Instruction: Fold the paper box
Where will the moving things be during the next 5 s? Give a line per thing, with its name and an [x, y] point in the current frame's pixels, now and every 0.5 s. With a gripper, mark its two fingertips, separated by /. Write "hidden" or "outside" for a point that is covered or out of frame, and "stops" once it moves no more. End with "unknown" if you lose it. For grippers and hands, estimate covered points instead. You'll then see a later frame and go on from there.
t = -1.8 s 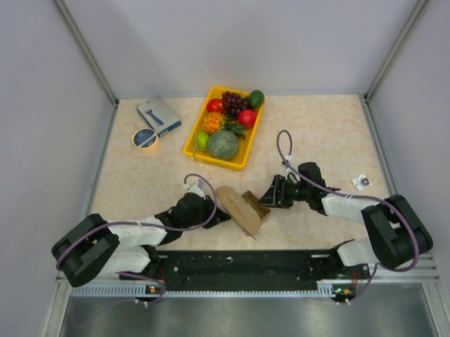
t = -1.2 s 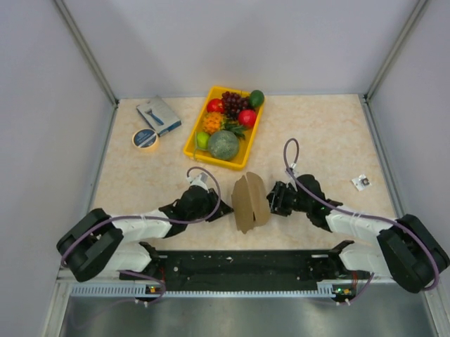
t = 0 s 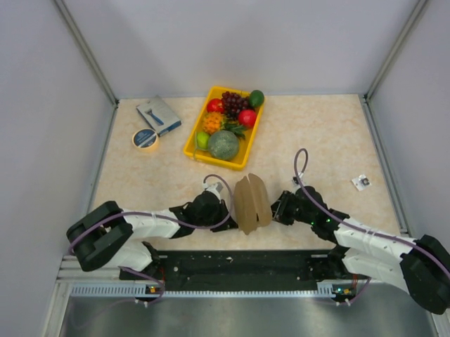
brown cardboard box: [252, 204] [252, 203] [252, 203] [252, 204] [251, 207] [251, 209] [248, 209] [248, 210] [249, 213] [246, 212] [230, 205]
robot's left gripper: [238, 226]/[238, 226] [229, 220]/[235, 218] [220, 215]/[232, 218] [238, 211]/[253, 225] [234, 204]/[253, 216] [227, 189]/[248, 192] [225, 180]/[248, 179] [221, 188]/[239, 188] [228, 188]/[231, 188] [223, 182]/[223, 182] [213, 172]/[213, 172]
robot's right gripper: [261, 213]/[263, 215] [264, 209]/[270, 212] [271, 217]/[278, 218] [259, 207]/[265, 207] [248, 200]/[254, 202] [247, 198]/[252, 200] [245, 199]/[251, 201] [245, 200]/[251, 201] [245, 201]/[251, 202] [283, 175]/[299, 180] [337, 163]/[357, 180]

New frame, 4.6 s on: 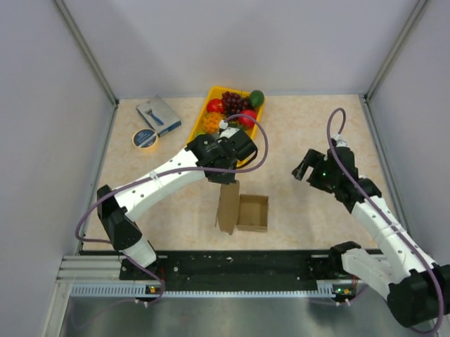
brown cardboard box: [243, 210] [227, 204] [228, 203] [230, 202] [231, 203] [232, 205] [235, 208] [239, 209] stops
small white plastic packet: [361, 183] [361, 183] [359, 181] [358, 179] [333, 180] [288, 182] [261, 202] [255, 220] [258, 224] [257, 225] [248, 226]
robot's left gripper: [222, 180]/[222, 180] [212, 172]/[212, 172] [217, 173]/[217, 173] [216, 172]/[216, 172] [217, 172]/[217, 172] [217, 174]/[217, 174] [220, 175]/[220, 175] [225, 176]/[225, 176] [238, 178]/[238, 178] [240, 177]/[240, 177] [213, 161]/[230, 171]
robot's right gripper: [293, 172]/[313, 180] [345, 164]/[364, 183] [350, 175]/[369, 190] [355, 174]/[365, 183] [351, 175]/[358, 181] [310, 167]/[319, 171] [243, 204]/[251, 202] [257, 185]/[271, 184] [258, 194]/[266, 188] [251, 183]/[254, 178] [253, 181]/[253, 181]

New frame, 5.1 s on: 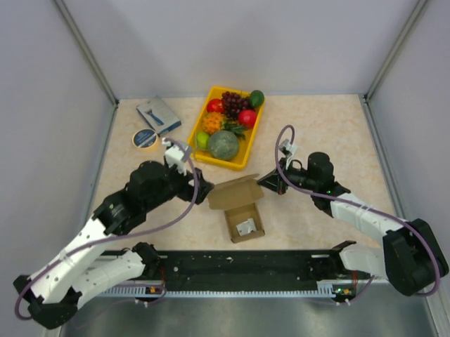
brown cardboard box: [239, 209] [241, 207] [243, 205] [244, 204] [247, 203] [250, 200] [251, 194] [252, 195] [254, 198] [252, 201] [254, 203]
small white plastic packet: [246, 227] [246, 226] [246, 224] [246, 223] [248, 221] [250, 215] [252, 207] [254, 208] [254, 210] [256, 209] [258, 209]
robot's left gripper: [196, 176]/[213, 184] [208, 197]/[223, 202] [209, 189]/[225, 192] [224, 187]/[225, 187] [226, 187]/[226, 187] [229, 180]/[229, 180] [235, 177]/[235, 177] [236, 179]/[236, 179] [238, 182]/[238, 182] [241, 191]/[241, 191] [245, 194]/[245, 194]
robot's right gripper: [257, 182]/[257, 181] [263, 180]/[263, 180] [265, 180]/[265, 180] [266, 183]/[266, 183] [263, 186]/[265, 184] [263, 180]/[263, 180] [268, 175]/[268, 175] [270, 180]/[270, 180] [268, 186]/[269, 186] [269, 198]/[270, 198] [272, 200]/[273, 200]

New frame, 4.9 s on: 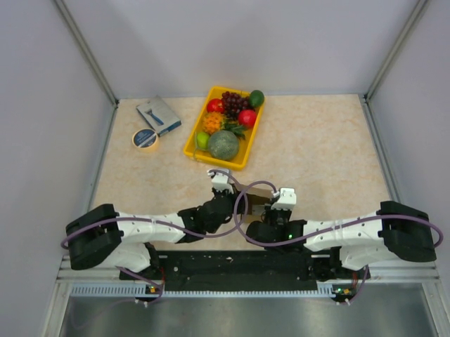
brown cardboard box: [254, 202] [257, 206] [260, 209] [260, 209] [259, 212] [257, 213] [256, 213] [254, 212] [257, 212] stops
robot's left gripper: [245, 193]/[245, 193] [245, 199]/[245, 199] [246, 201]/[246, 201] [245, 200]/[245, 200] [244, 200]/[244, 200] [226, 211]/[237, 214] [215, 213]/[224, 217] [228, 186]/[247, 191] [238, 198]/[245, 201] [232, 199]/[244, 204] [238, 195]/[245, 195]
robot's right gripper: [272, 200]/[273, 200] [269, 203]/[274, 203] [274, 221]/[288, 219] [283, 183]/[292, 184] [247, 199]/[250, 200] [242, 201]/[245, 203] [243, 206]/[246, 207] [246, 207]/[250, 208] [247, 208]/[251, 208] stops

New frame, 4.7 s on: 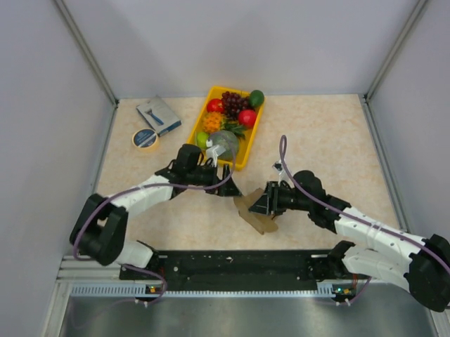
brown cardboard box: [257, 211] [263, 209] [268, 207] [268, 209] [266, 210] [265, 210] [266, 209] [266, 210] [261, 213] [255, 214] [254, 214]
robot's left gripper: [230, 192]/[241, 195] [242, 195]/[243, 196] [244, 199]/[244, 199] [242, 205]/[242, 205] [241, 210]/[241, 210] [234, 214]/[240, 213] [238, 194]/[250, 196] [252, 196]/[259, 198] [248, 207]/[252, 207] [230, 204]/[244, 207] [231, 210]/[245, 210]
robot's right gripper: [249, 209]/[254, 208] [249, 210]/[254, 209] [251, 193]/[255, 194] [249, 199]/[251, 201] [250, 196]/[252, 198] [255, 209]/[258, 210] [263, 200]/[273, 199] [279, 213]/[292, 215] [272, 219]/[277, 220] [267, 218]/[270, 219] [268, 218]/[270, 218]

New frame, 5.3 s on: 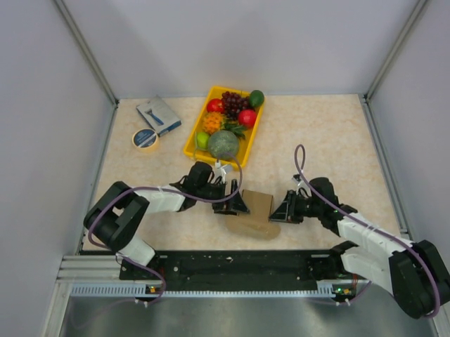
brown cardboard box: [254, 214] [256, 213] [259, 211] [262, 209] [257, 209] [245, 209] [234, 209] [232, 212] [232, 212] [234, 211] [243, 216]
robot's left gripper: [238, 214]/[249, 211] [239, 215]/[251, 212] [234, 216]/[249, 213] [246, 216]/[258, 211] [246, 215]/[253, 210] [230, 210]/[236, 203] [223, 220]/[228, 208] [222, 224]/[227, 211] [222, 223]/[228, 208] [219, 218]/[226, 200] [186, 199]/[198, 193]
robot's right gripper: [269, 217]/[271, 218] [272, 215]/[274, 216] [275, 214]/[276, 215] [276, 215]/[278, 216] [273, 215]/[280, 216] [234, 233]/[249, 209] [228, 226]/[240, 201] [221, 232]/[231, 208] [228, 226]/[236, 206] [233, 217]/[240, 203] [250, 221]/[255, 205]

